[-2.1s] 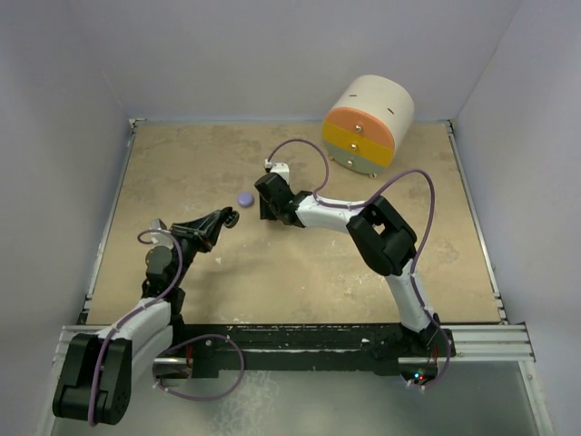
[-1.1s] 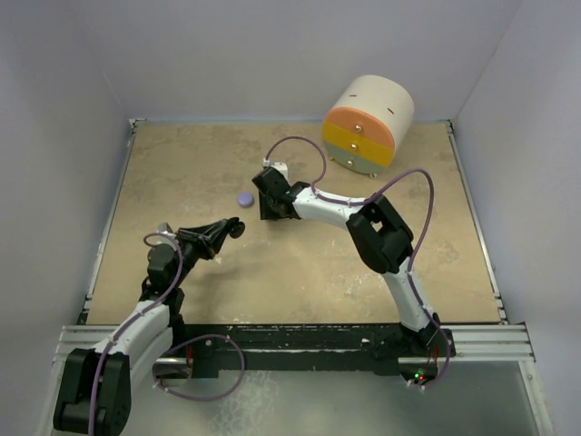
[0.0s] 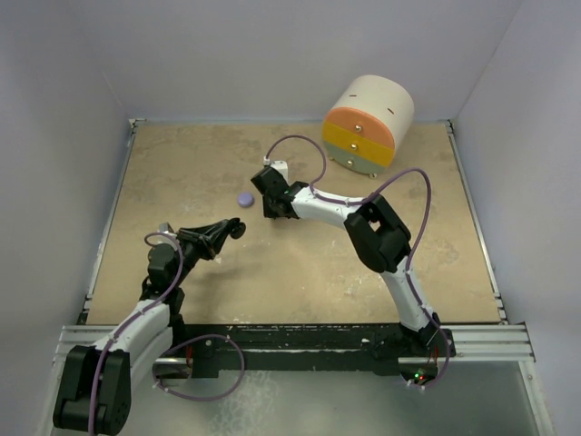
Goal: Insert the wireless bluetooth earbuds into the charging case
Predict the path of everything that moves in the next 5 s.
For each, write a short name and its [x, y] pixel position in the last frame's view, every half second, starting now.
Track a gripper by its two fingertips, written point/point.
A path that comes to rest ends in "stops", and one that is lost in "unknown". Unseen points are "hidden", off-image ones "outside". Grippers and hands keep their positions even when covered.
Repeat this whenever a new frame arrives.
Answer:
black charging case: [236, 229] [238, 222] [241, 214] [245, 207] [245, 202] [244, 199] [245, 204] [245, 206] stops
robot's left gripper: [229, 224]/[227, 222] [230, 219]/[229, 216] [233, 212]/[233, 209] [238, 202]/[237, 199] [238, 192]/[237, 189] [235, 193]/[235, 190] [237, 198]/[236, 195] [238, 200]/[237, 197] stops
robot's right gripper: [272, 213]/[276, 212] [276, 212]/[280, 211] [282, 203]/[285, 203] [271, 177]/[271, 177] [280, 180]/[282, 179] [284, 171]/[303, 167] [295, 185]/[315, 178] [287, 191]/[304, 183] [287, 194]/[302, 186] [288, 201]/[302, 192] [290, 201]/[303, 193]

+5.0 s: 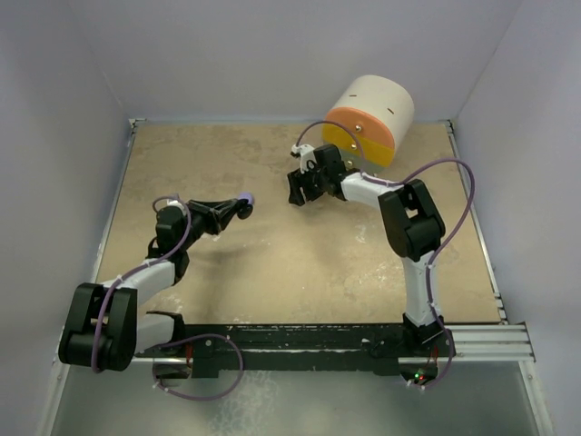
black charging case: [244, 210] [244, 210] [244, 210] [244, 209] [243, 208] [243, 211] [243, 211] [243, 211] [244, 204] [246, 194] [251, 180]
robot's left gripper: [237, 204]/[236, 201] [237, 204]/[237, 201] [237, 204]/[237, 201] [237, 203]/[236, 200] [236, 202]/[236, 200] [236, 204]/[235, 202] [236, 204]/[235, 202] [236, 204]/[235, 202] [236, 200]/[235, 197] [239, 189]/[238, 186] [244, 173]/[243, 170]
robot's right gripper: [291, 200]/[304, 192] [300, 195]/[310, 190] [295, 195]/[304, 189] [292, 197]/[300, 192] [292, 195]/[300, 190] [294, 194]/[300, 190] [294, 193]/[300, 190] [294, 192]/[297, 190] [286, 190]/[288, 188] [264, 157]/[266, 155] [259, 163]/[261, 161]

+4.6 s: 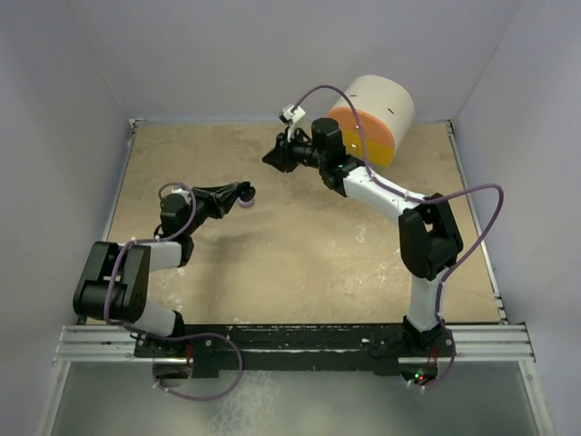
black charging case: [247, 193] [252, 177] [255, 174] [256, 173] [256, 172] [257, 171] [256, 170] [256, 170] [256, 170] [256, 170] [259, 153]
robot's left gripper: [239, 187]/[238, 184] [245, 172]/[243, 170] [249, 169]/[247, 167] [249, 168]/[248, 165] [250, 166]/[248, 163] [250, 165]/[249, 163] [250, 165]/[249, 162] [250, 165]/[248, 162] [250, 164]/[248, 162] [249, 166]/[248, 163] [249, 148]/[248, 145]
robot's right gripper: [263, 158]/[266, 156] [258, 163]/[260, 161] [252, 162]/[253, 160] [252, 165]/[254, 163] [252, 166]/[254, 164] [253, 167]/[255, 165] [255, 165]/[257, 163] [255, 162]/[259, 160] [257, 161]/[263, 157] [263, 147]/[279, 139] [272, 184]/[300, 173]

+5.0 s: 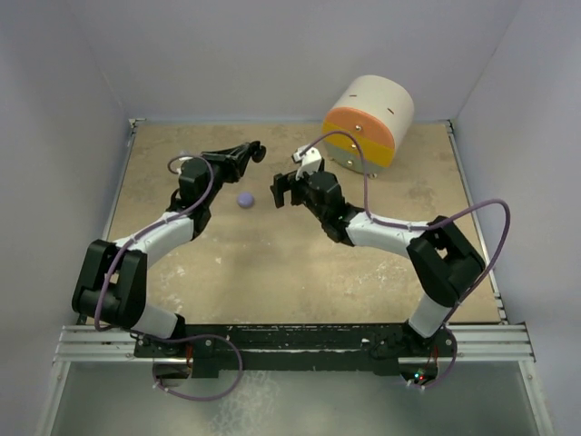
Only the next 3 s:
black charging case: [259, 153] [262, 163] [264, 163] [264, 168] [263, 177] [273, 200] [284, 200]
robot's left gripper: [249, 148]/[248, 145] [253, 159]/[252, 156] [256, 158]/[255, 154] [257, 161]/[256, 158] [253, 175]/[253, 172] [266, 202]/[268, 199] [271, 197]/[283, 188]
robot's right gripper: [272, 185]/[300, 174] [262, 172]/[290, 159] [255, 169]/[283, 155] [260, 169]/[289, 158] [284, 173]/[315, 167] [296, 175]/[328, 173] [305, 179]/[335, 177]

